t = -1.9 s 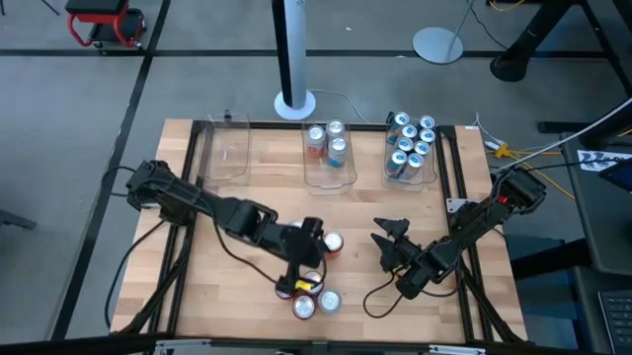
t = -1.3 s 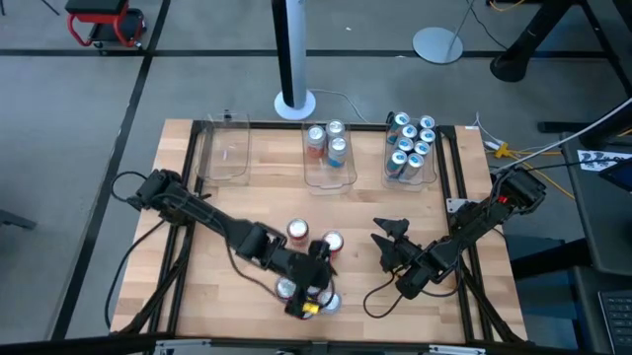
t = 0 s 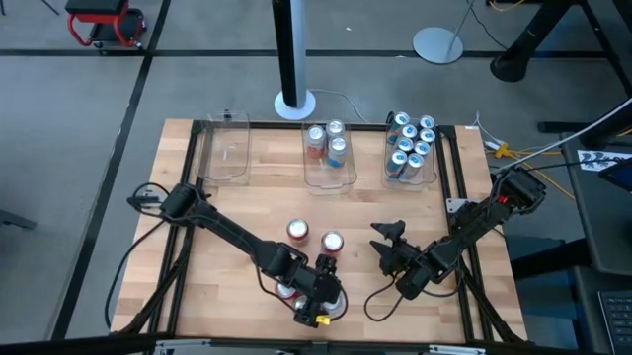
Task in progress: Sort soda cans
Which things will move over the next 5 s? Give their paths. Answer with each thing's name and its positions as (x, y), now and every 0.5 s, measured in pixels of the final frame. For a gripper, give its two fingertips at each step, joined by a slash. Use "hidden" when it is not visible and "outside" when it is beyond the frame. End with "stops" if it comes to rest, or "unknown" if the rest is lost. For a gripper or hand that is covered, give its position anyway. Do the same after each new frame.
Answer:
silver soda can with red band: (332, 301) (334, 297) (335, 297) (338, 293) (334, 242) (323, 171) (315, 150) (312, 157) stops
robot's left gripper: (337, 284)/(328, 310) (340, 281)/(331, 306) (340, 284)/(332, 304) (345, 282)/(337, 303) (340, 237)/(335, 261) (321, 140)/(328, 161) (313, 135)/(321, 151) (311, 139)/(319, 153) stops

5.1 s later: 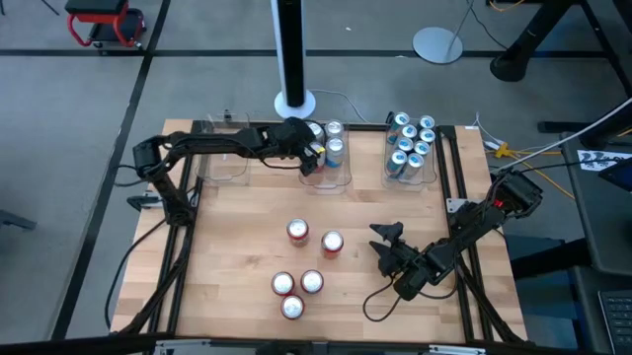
orange-red soda can: (298, 233) (298, 233) (298, 233) (298, 233) (298, 233) (298, 233) (295, 228) (279, 203) (259, 170) (240, 136) (232, 124)
robot's left gripper: (307, 139)/(318, 156) (302, 156)/(307, 179) (301, 208)/(300, 234) (302, 216)/(301, 241) (301, 215)/(301, 239) (301, 220)/(300, 242) (298, 220)/(298, 239) (278, 191)/(282, 211) (246, 145)/(258, 162) (225, 118)/(242, 129) (223, 110)/(241, 118)

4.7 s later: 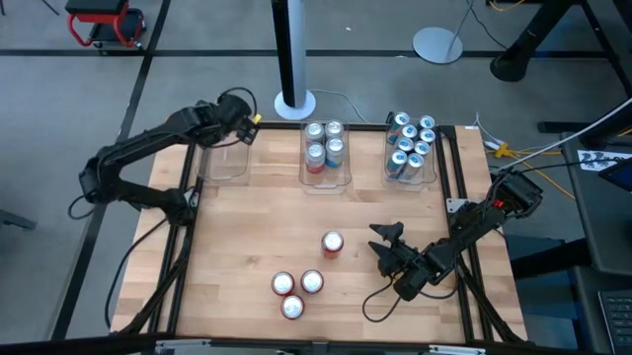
robot's left gripper: (224, 112)/(242, 121) (224, 110)/(241, 117) (226, 121)/(243, 126) (225, 124)/(243, 130) (224, 121)/(244, 128) (226, 112)/(245, 122) (259, 126)/(270, 142) (296, 163)/(299, 181) (317, 176)/(316, 196) (319, 198)/(311, 225) (324, 219)/(318, 247)

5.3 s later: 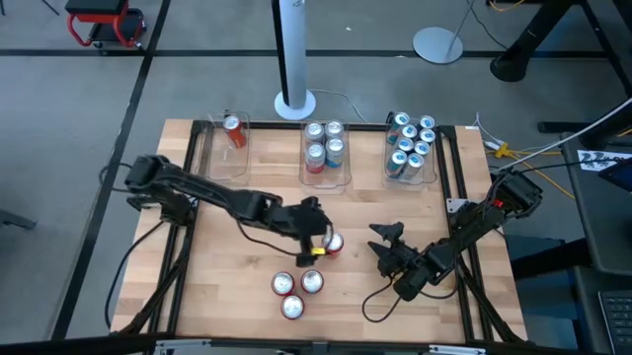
red soda can: (332, 245) (332, 245) (332, 245) (329, 245) (331, 244) (330, 239) (315, 219) (293, 193) hidden hidden (228, 147)
robot's left gripper: (331, 225)/(330, 253) (332, 222)/(335, 248) (335, 224)/(336, 250) (333, 227)/(334, 254) (334, 227)/(335, 253) (334, 231)/(334, 251) (322, 212)/(325, 233) (271, 157)/(284, 175) (231, 125)/(249, 138) (216, 127)/(234, 136) (215, 132)/(233, 139)

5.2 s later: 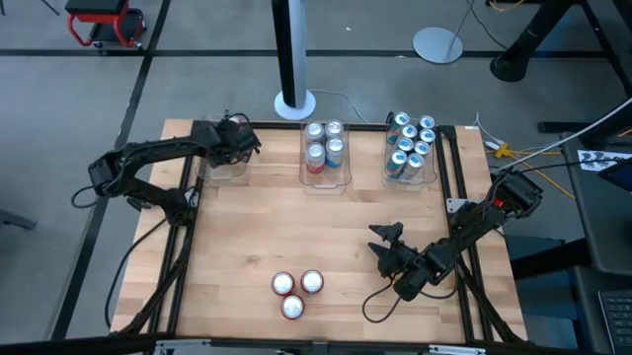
red soda can: (228, 147) (225, 142) (223, 141) (222, 143) (222, 144) (222, 146) (220, 146) (218, 140) stops
robot's left gripper: (213, 135)/(230, 142) (210, 133)/(228, 138) (208, 127)/(226, 131) (207, 126)/(227, 131) (210, 126)/(229, 132) (232, 146)/(246, 155) (226, 150)/(236, 155) (218, 145)/(228, 149) (220, 147)/(230, 151) (221, 150)/(230, 153) (222, 144)/(232, 148)

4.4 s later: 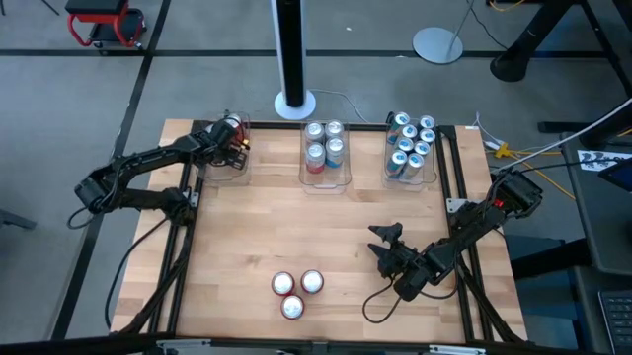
robot's left gripper: (221, 150)/(230, 154) (223, 144)/(233, 147) (227, 143)/(236, 147) (236, 131)/(245, 136) (235, 129)/(250, 137) (240, 132)/(253, 143) (274, 166)/(277, 185) (276, 210)/(266, 230) (285, 236)/(278, 257) (288, 266)/(281, 288) (297, 263)/(291, 285)

